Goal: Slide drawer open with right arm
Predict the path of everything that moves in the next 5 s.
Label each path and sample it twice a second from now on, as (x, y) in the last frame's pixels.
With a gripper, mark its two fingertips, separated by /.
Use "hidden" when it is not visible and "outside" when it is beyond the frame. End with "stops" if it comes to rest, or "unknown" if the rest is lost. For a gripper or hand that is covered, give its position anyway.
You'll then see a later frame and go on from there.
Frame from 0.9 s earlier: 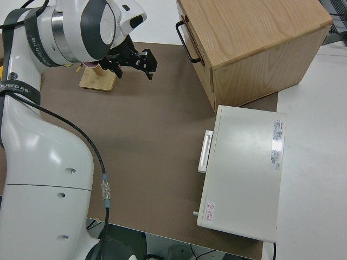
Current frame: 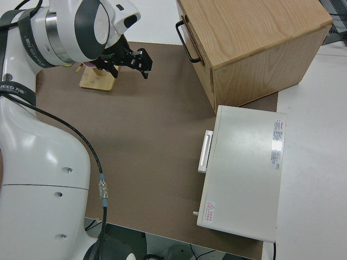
wooden drawer with black handle: (234, 31) (234, 31) (234, 31) (234, 31) (234, 31) (234, 31) (234, 31) (234, 31) (228, 34) (214, 39) (186, 51)
small green box: hidden hidden hidden hidden hidden hidden hidden hidden hidden (193, 60) (166, 71)
robot's right gripper: (146, 77)/(118, 76) (158, 73)/(131, 75) (149, 55)/(132, 70) (151, 38)/(143, 60) (158, 32)/(158, 53) (171, 34)/(174, 53) (181, 30)/(186, 49) (189, 33)/(191, 43) (187, 39)/(187, 43) (170, 46)/(171, 49) (139, 59)/(140, 62)

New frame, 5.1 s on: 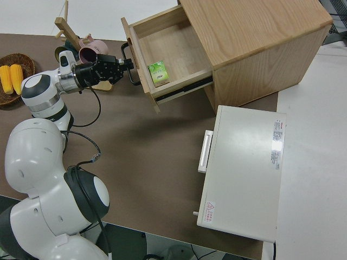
wooden drawer with black handle: (178, 54) (172, 56) (165, 59) (160, 61) stops
small green box: (158, 74) (152, 77) (145, 80) (140, 82) stops
robot's right gripper: (132, 61)/(134, 65) (115, 68)/(117, 72) (112, 69)/(114, 73) (102, 64)/(111, 78) (98, 63)/(108, 79) (84, 78)/(90, 91) (77, 82)/(75, 93) (87, 79)/(69, 83) (106, 70)/(82, 69) (131, 64)/(104, 63) (154, 67)/(126, 64)

